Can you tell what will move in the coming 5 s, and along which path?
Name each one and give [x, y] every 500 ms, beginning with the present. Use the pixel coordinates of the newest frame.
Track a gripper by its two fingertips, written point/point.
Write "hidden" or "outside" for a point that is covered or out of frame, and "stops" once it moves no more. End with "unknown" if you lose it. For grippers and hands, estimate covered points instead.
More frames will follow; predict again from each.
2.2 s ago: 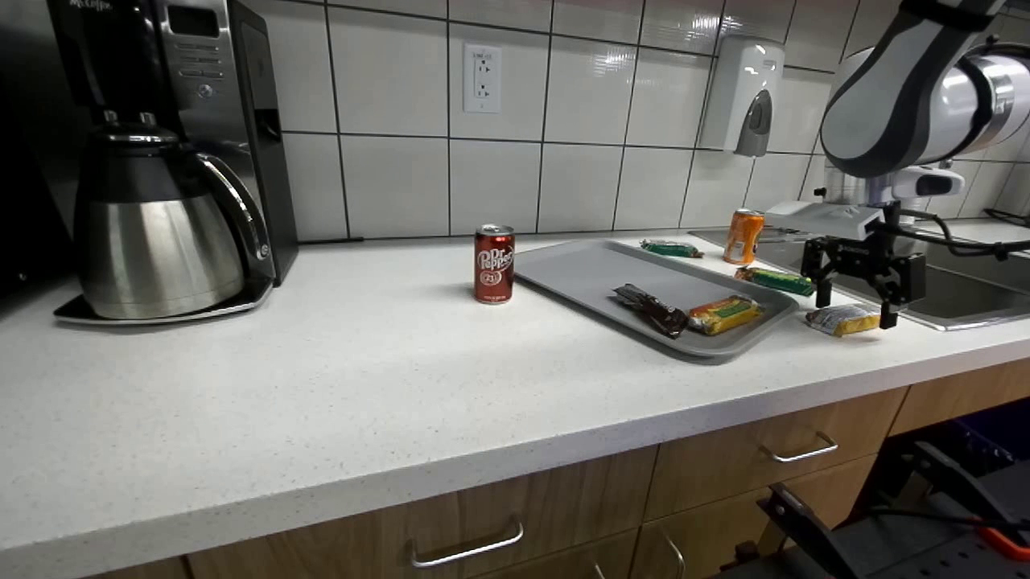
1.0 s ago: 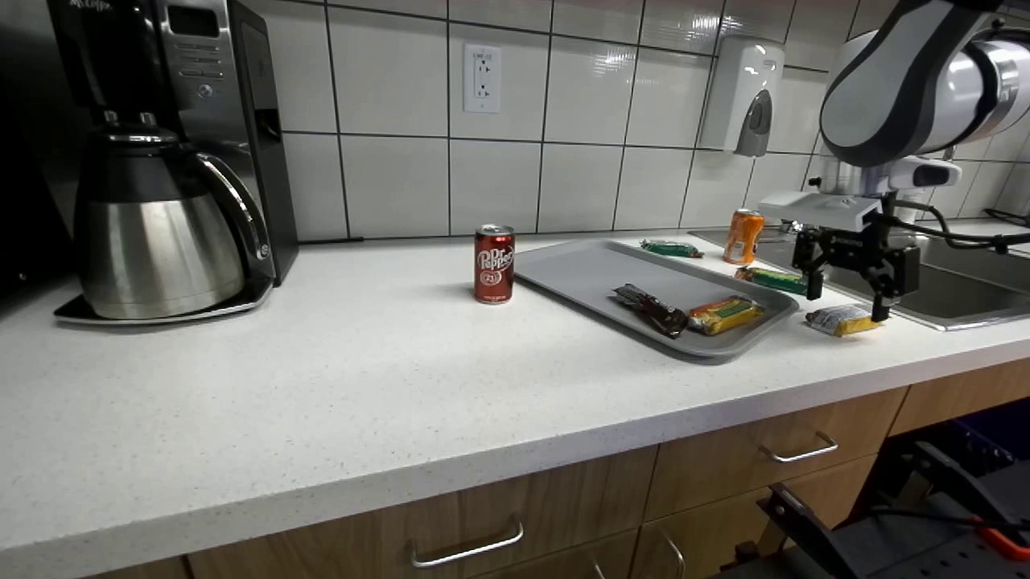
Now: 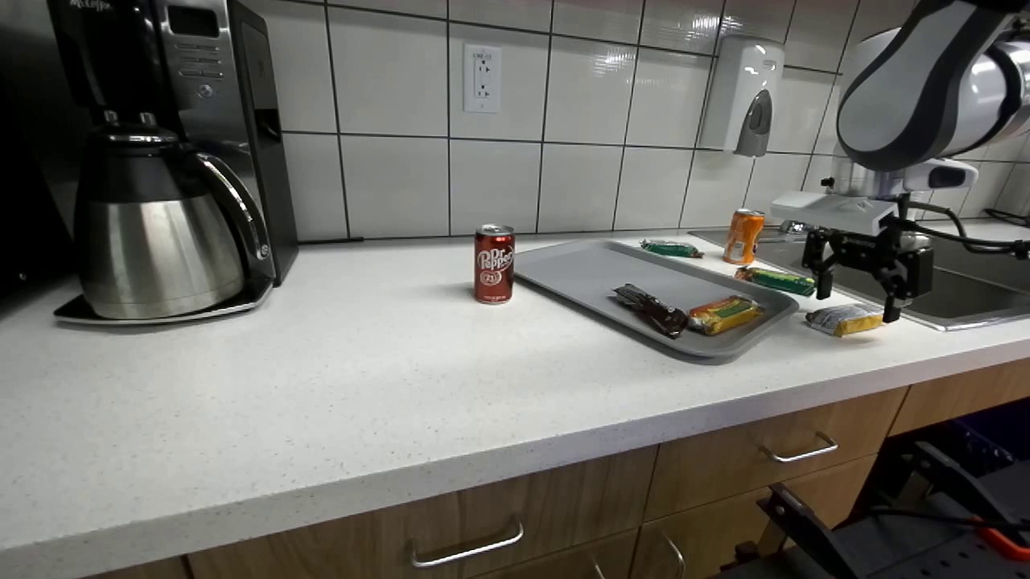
silver and yellow snack bar: [843, 320] [849, 322] [851, 318] [847, 306] [822, 285] [783, 273] [741, 263] [719, 278] [714, 286] stops
gripper: [888, 319]/[824, 299] [879, 323]/[836, 309] [871, 322]/[842, 313] [869, 306]/[839, 297] [838, 286]/[810, 276] [800, 271]/[773, 261] [756, 263]/[732, 254] [733, 280]/[710, 272] [732, 287]/[702, 277] [747, 279]/[696, 262] [762, 263]/[711, 246]

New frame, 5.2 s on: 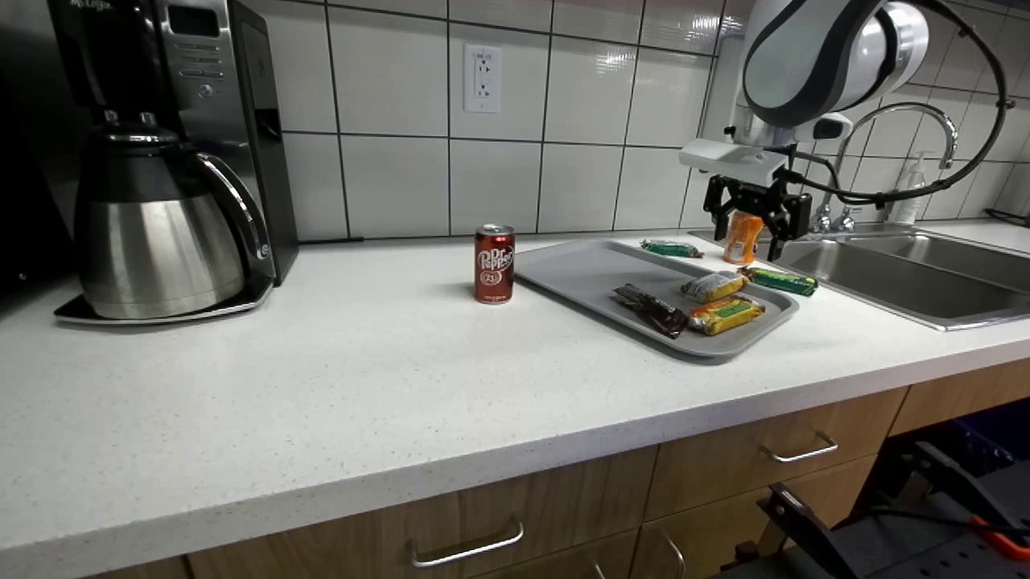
gripper: [772, 258]/[720, 240] [797, 256]/[748, 236] [807, 262]/[763, 240] [815, 268]/[776, 245] [807, 273]/[775, 251] [804, 274]/[780, 252] [812, 280]/[791, 258] [806, 282]/[787, 260] [794, 286]/[775, 264] [789, 289]/[770, 267] [783, 290]/[773, 279]

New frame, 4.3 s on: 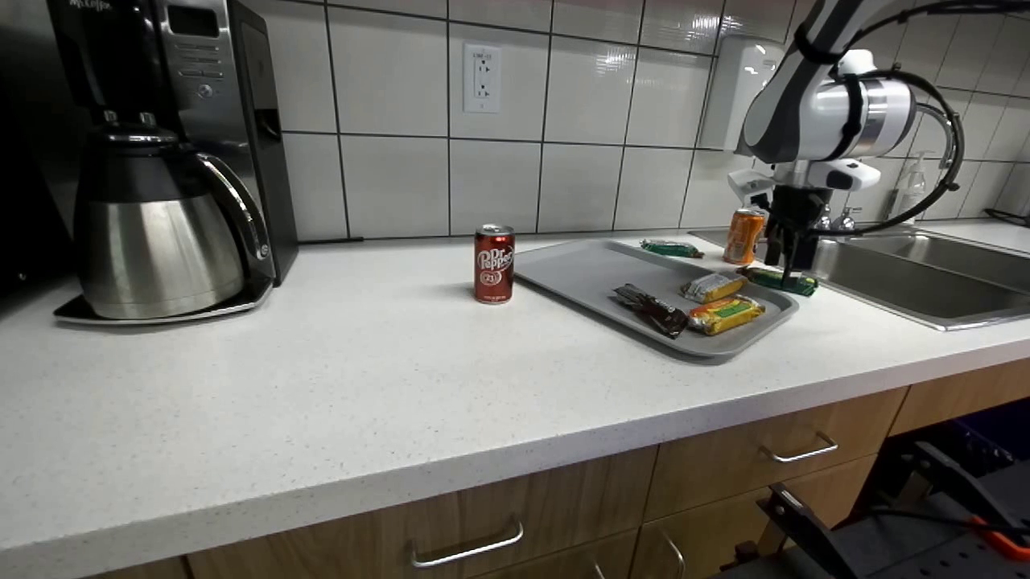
green and yellow granola bar: [776, 280] [776, 280] [779, 280] [777, 263] [753, 256] [725, 252] [694, 254] [664, 256] [661, 263] [660, 271] [660, 277]
gripper: [789, 288]/[770, 266] [785, 291]/[772, 277] [782, 289]/[774, 279] [779, 272]/[770, 262] [755, 262]/[746, 252] [734, 260]/[721, 250] [703, 258]/[688, 249] [669, 265]/[653, 256] [666, 283]/[649, 274] [673, 285]/[642, 271] [677, 262]/[637, 244]

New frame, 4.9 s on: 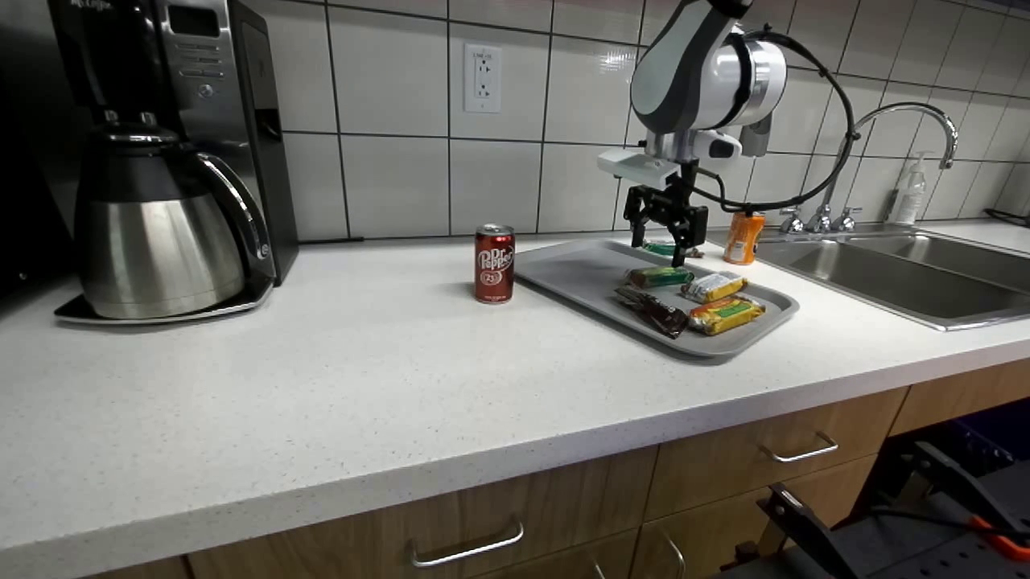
gripper: [677, 265]/[637, 248] [694, 242]/[657, 224] [711, 231]/[678, 212] [704, 238]/[676, 219] [696, 237]/[672, 220] [693, 241]/[671, 224] [691, 250]/[671, 233] [687, 257]/[668, 241] [681, 255]/[668, 245] stops

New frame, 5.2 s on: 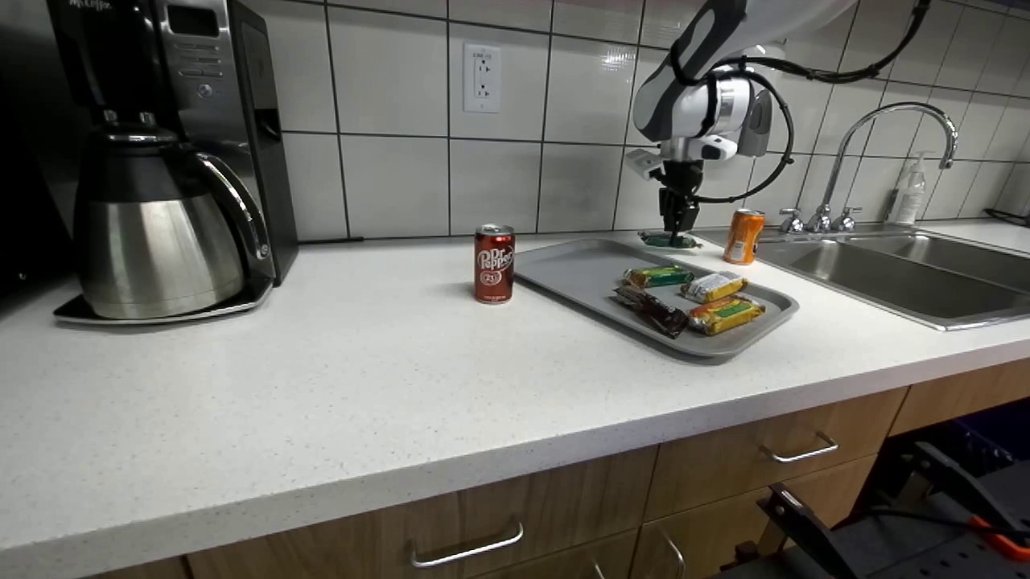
teal green snack bar: [669, 240] [656, 228] [640, 230] [626, 240] [610, 255] [607, 263] stops
gripper: [677, 245]/[669, 239] [666, 233]/[657, 227] [650, 234]/[639, 228] [634, 244]/[622, 238] [621, 260]/[607, 253] [624, 265]/[600, 254] [635, 247]/[599, 232] [662, 235]/[616, 221] [696, 241]/[639, 227] [722, 254]/[655, 241] [730, 261]/[657, 246]

